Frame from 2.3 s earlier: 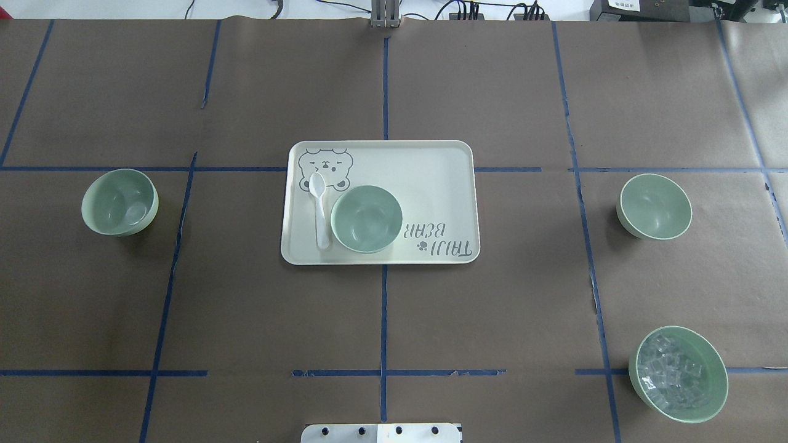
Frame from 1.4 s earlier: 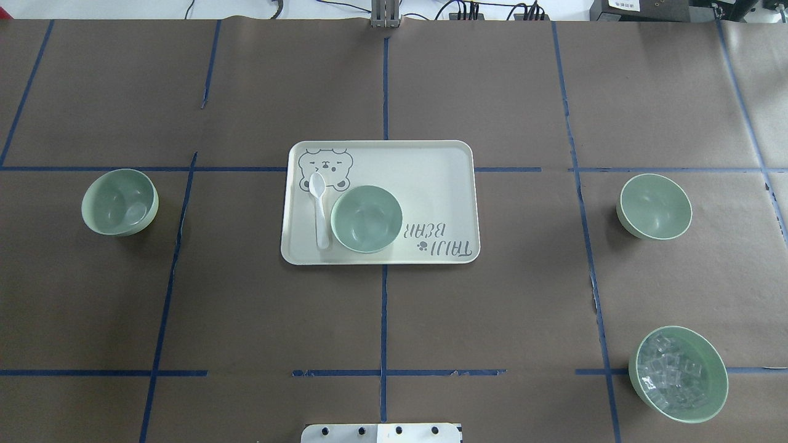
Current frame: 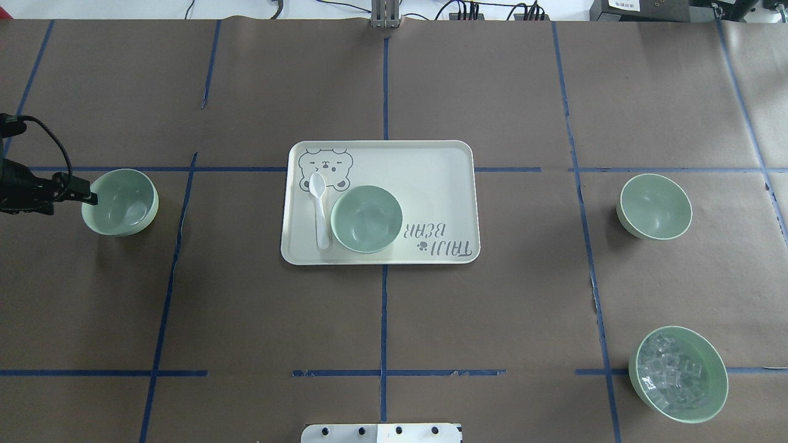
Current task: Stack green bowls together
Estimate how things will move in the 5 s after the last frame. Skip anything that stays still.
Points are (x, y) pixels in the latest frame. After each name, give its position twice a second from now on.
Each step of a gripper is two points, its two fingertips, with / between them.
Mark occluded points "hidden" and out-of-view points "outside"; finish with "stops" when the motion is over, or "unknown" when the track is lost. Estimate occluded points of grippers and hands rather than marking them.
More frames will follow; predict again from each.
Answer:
empty green bowl: (121, 202) (118, 203) (114, 204) (119, 170) (155, 132) (210, 126) (266, 119) (288, 121) (315, 143) (346, 175) (356, 191)
empty green bowl: (654, 207) (654, 207) (654, 207) (654, 207) (654, 207) (654, 207) (654, 207) (653, 206) (649, 201) (650, 183) (644, 164)
robot's left gripper: (54, 209)/(94, 200) (71, 217)/(107, 211) (88, 218)/(90, 218) (74, 191)/(76, 190) (142, 133)/(144, 132) (221, 139)/(223, 137) (246, 143)/(248, 142) (255, 144)/(257, 143) (279, 160)/(281, 158) (313, 196)/(315, 195) (325, 218)/(327, 216)
robot's right gripper: outside outside outside outside (719, 178)/(767, 176) (691, 197)/(737, 195) (667, 203)/(711, 200) (658, 211)/(690, 208) (670, 211)/(673, 211) (677, 188)/(679, 188) (671, 166)/(673, 166)

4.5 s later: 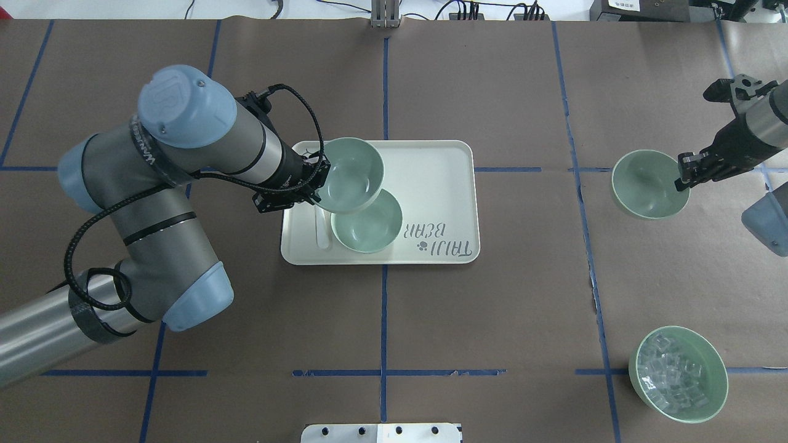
empty green bowl: (346, 175) (356, 191) (365, 211) stops
empty green bowl: (650, 183) (644, 164) (636, 149) (600, 132) (528, 138) (434, 176) (386, 213) (372, 221) (373, 212) (367, 209) (373, 214)
robot's left gripper: (313, 196)/(315, 195) (325, 218)/(327, 216) (328, 221)/(331, 219) (308, 227)/(348, 204) (261, 175)/(309, 156) (177, 125)/(229, 113) (118, 97)/(172, 90) (105, 94)/(160, 88) stops
robot's right gripper: (677, 188)/(679, 188) (671, 166)/(673, 166) (665, 158)/(667, 158) (648, 143)/(650, 143) (557, 146)/(560, 146) (460, 185)/(462, 186) (419, 225)/(422, 226) (407, 230)/(409, 230) (408, 220)/(410, 220) (398, 212)/(405, 214) (379, 198)/(418, 208)

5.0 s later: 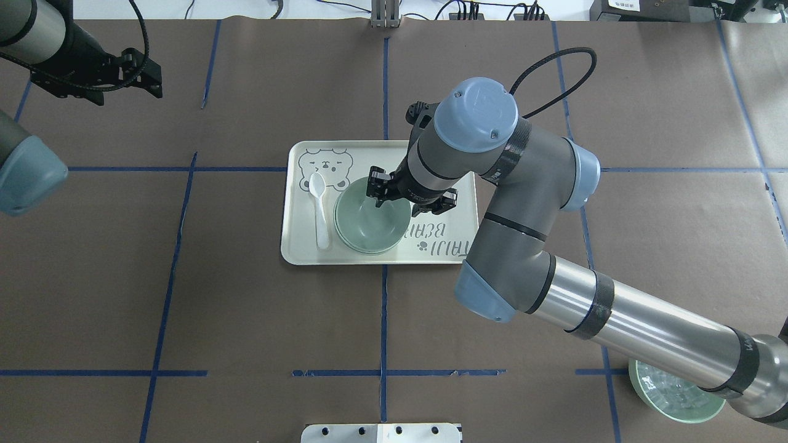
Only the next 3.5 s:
robot's left gripper: (103, 99)/(158, 93) (93, 95)/(148, 90) outside/(49, 89) outside outside outside stops
robot's right gripper: (380, 194)/(421, 205) (440, 154)/(489, 162) (598, 128)/(650, 117) (769, 114)/outside outside outside outside outside

